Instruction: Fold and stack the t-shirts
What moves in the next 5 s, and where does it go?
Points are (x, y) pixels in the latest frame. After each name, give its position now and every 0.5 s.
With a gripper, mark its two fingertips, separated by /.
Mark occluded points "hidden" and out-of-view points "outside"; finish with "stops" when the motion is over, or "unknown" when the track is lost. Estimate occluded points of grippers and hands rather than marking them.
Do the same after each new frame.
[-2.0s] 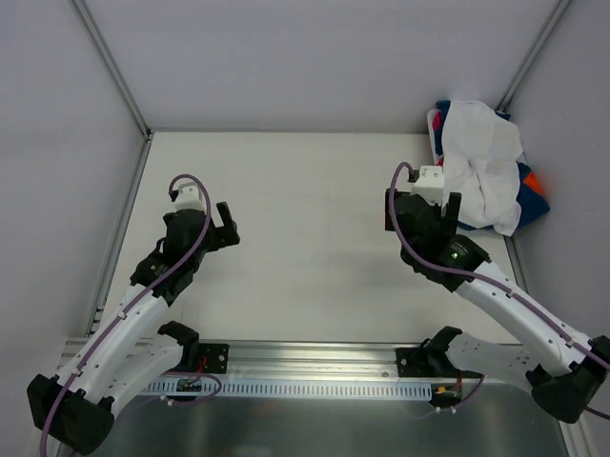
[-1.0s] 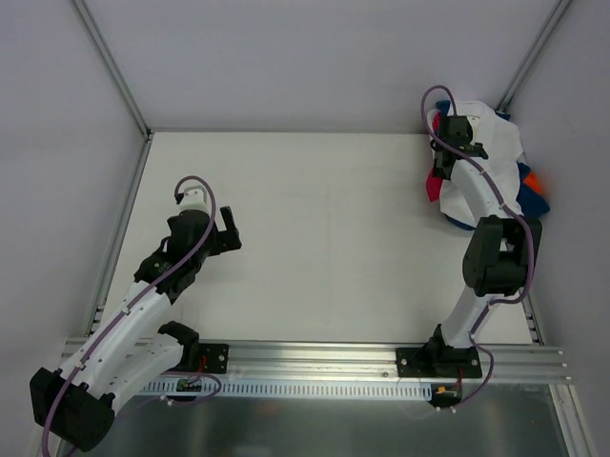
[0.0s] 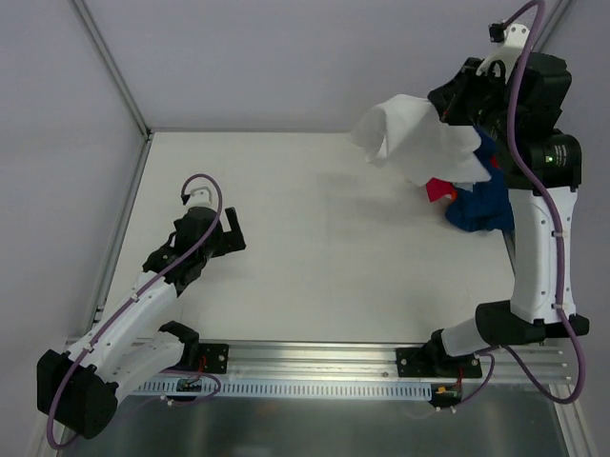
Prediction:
white t-shirt: (421, 140) (284, 193) (322, 209) (343, 231) (343, 231) (343, 231) (343, 231) (343, 233) (342, 235) (343, 236) (325, 226)
robot's left gripper: (207, 241)/(241, 234) (208, 240)/(241, 233) (208, 240)/(241, 232) (241, 233)/(270, 229) (256, 220)/(284, 218) (260, 214)/(289, 211) (271, 215)/(275, 214) (272, 216)/(273, 215) (272, 216)/(273, 216) (268, 212)/(268, 212) (243, 181)/(244, 181)
robot's right gripper: (431, 94)/(431, 94) (305, 122)/(305, 122) (368, 186)/(376, 189) (360, 238)/(392, 237) (331, 262)/(359, 260) (312, 253)/(339, 251) (310, 255)/(336, 253) (297, 276)/(323, 272) (308, 271)/(315, 270) (312, 268)/(312, 268) (360, 191)/(360, 191)

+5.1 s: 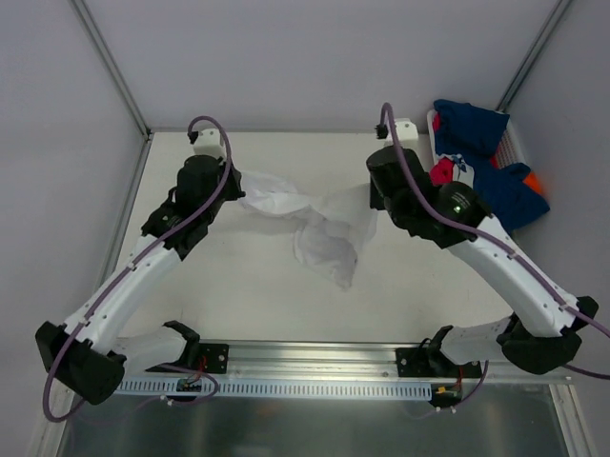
white t-shirt: (319, 223) (299, 209) (322, 232) (348, 259) (367, 278) (367, 278) (367, 278) (367, 277) (367, 275) (367, 273) (358, 263)
robot's left gripper: (238, 173)/(239, 173) (128, 143)/(129, 143) (155, 162)/(185, 158) (230, 210)/(261, 208) (315, 283)/(346, 298) (369, 316)/(392, 336) (392, 336)/(412, 358) (400, 329)/(421, 353) (389, 307)/(414, 327) (394, 304)/(395, 304) (349, 270)/(349, 271)
robot's right gripper: (379, 183)/(379, 183) (483, 149)/(483, 149) (511, 167)/(512, 167) (439, 189)/(439, 189) (432, 193)/(432, 193) (431, 201)/(431, 201) (432, 205)/(432, 205) (435, 208)/(435, 208) (435, 214)/(435, 214) (436, 219)/(436, 219) (437, 221)/(437, 221)

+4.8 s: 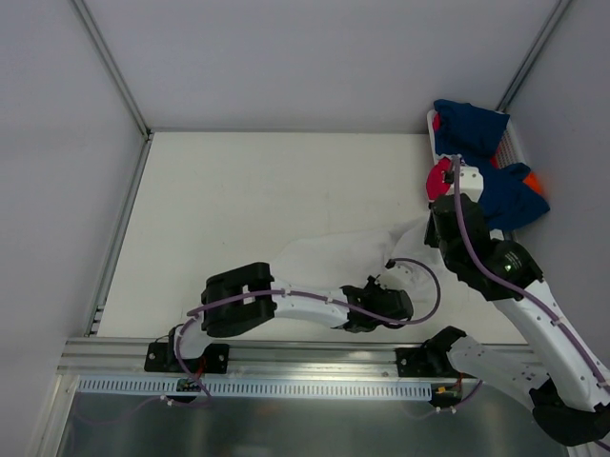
white t-shirt: (364, 271) (350, 251) (347, 212) (394, 219) (357, 208) (348, 190) (178, 194) (54, 144) (191, 201) (312, 295) (337, 291)
robot's left gripper: (374, 296)/(374, 297) (276, 179)/(278, 180) (207, 145)/(209, 145) (202, 122)/(204, 122) (167, 84)/(169, 84) (232, 101)/(234, 103) outside outside (103, 24)/(105, 25) (301, 188)/(302, 190) (362, 150)/(362, 151)
robot's right gripper: (437, 220)/(437, 220) (439, 214)/(439, 214) (500, 144)/(500, 144) outside (571, 146)/(572, 146) (533, 135)/(534, 135) (521, 138)/(522, 138) (493, 133)/(493, 133) (482, 138)/(482, 138) (432, 179)/(432, 179) (444, 197)/(444, 197)

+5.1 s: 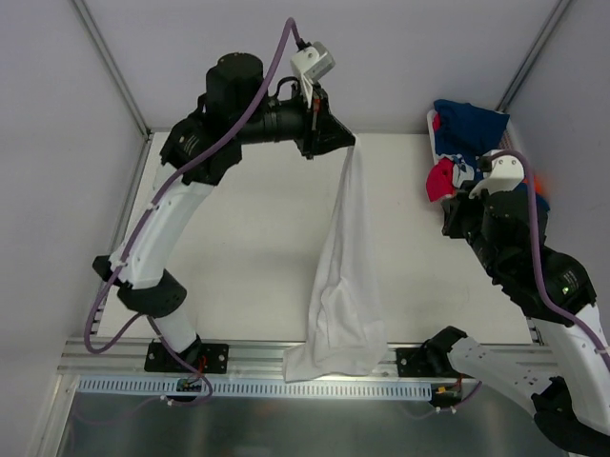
white t-shirt: (343, 290) (322, 243) (317, 246) (314, 244) (312, 244) (311, 245) (308, 243) (296, 221) (349, 202) (360, 243) (350, 245)
robot's left gripper: (355, 136)/(355, 137) (288, 145)/(289, 145) (256, 176)/(257, 176) (243, 168)/(244, 168) (239, 172)/(240, 172) (236, 175)/(237, 175) (222, 180)/(223, 180) (167, 166)/(168, 165) (154, 173)/(155, 174) (216, 175)/(217, 175) (226, 183)/(257, 179)
robot's right gripper: (445, 200)/(445, 200) (411, 221)/(416, 221) (346, 246)/(360, 245) (328, 253)/(341, 253) (328, 261)/(341, 261) (329, 267)/(342, 267) (342, 263)/(342, 263) (408, 191)/(408, 191) (522, 160)/(522, 160) (451, 173)/(452, 173) (385, 177)/(400, 177)

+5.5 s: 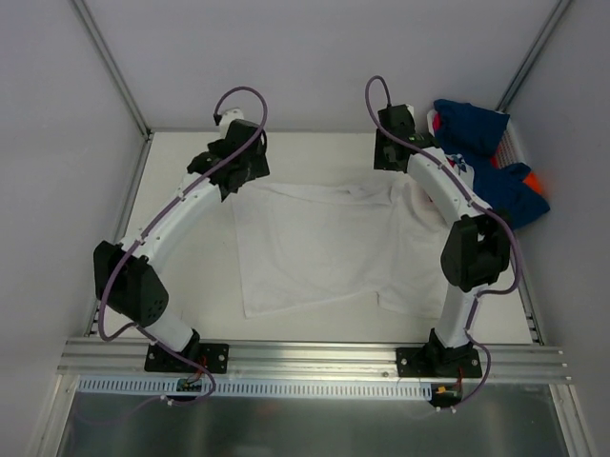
white t-shirt: (341, 247) (341, 247) (341, 247) (341, 247) (335, 254) (329, 261) stops
robot's left gripper: (234, 173)/(259, 168) (288, 248)/(289, 248) (286, 273)/(287, 273) (286, 273)/(287, 273) (277, 286)/(278, 286) (266, 296)/(267, 296) (255, 268)/(278, 268) (235, 201)/(269, 195) (213, 216)/(244, 207) (212, 207)/(242, 198) (205, 201)/(234, 192)
robot's right gripper: (384, 166)/(399, 166) (368, 190)/(368, 190) (357, 188)/(357, 188) (361, 197)/(361, 197) (354, 190)/(354, 190) (364, 177)/(364, 177) (379, 163)/(386, 164) (397, 150)/(420, 153) (379, 193)/(398, 195) (375, 172)/(393, 175) (371, 179)/(387, 182)

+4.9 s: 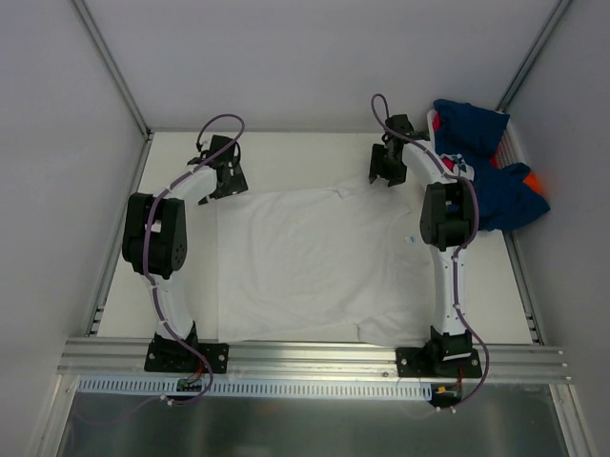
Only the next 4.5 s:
white t-shirt: (327, 262) (327, 262) (327, 262) (327, 262) (327, 262) (325, 258) (318, 252) (315, 257) (313, 267) (313, 272)
robot's left gripper: (207, 200)/(236, 191) (202, 201)/(231, 192) (211, 195)/(236, 187) (219, 198)/(235, 193) (224, 204)/(226, 203) (225, 190)/(226, 189) (224, 177)/(225, 177) (219, 196)/(219, 195) (218, 205)/(219, 205) (218, 222)/(221, 221)
robot's right gripper: (372, 183)/(389, 185) (370, 172)/(383, 175) (371, 178)/(377, 179) (371, 180)/(376, 181) (372, 183)/(373, 183) (374, 182)/(374, 182) (391, 166)/(391, 166) (404, 180)/(404, 180) (405, 205)/(405, 205) (403, 228)/(403, 228)

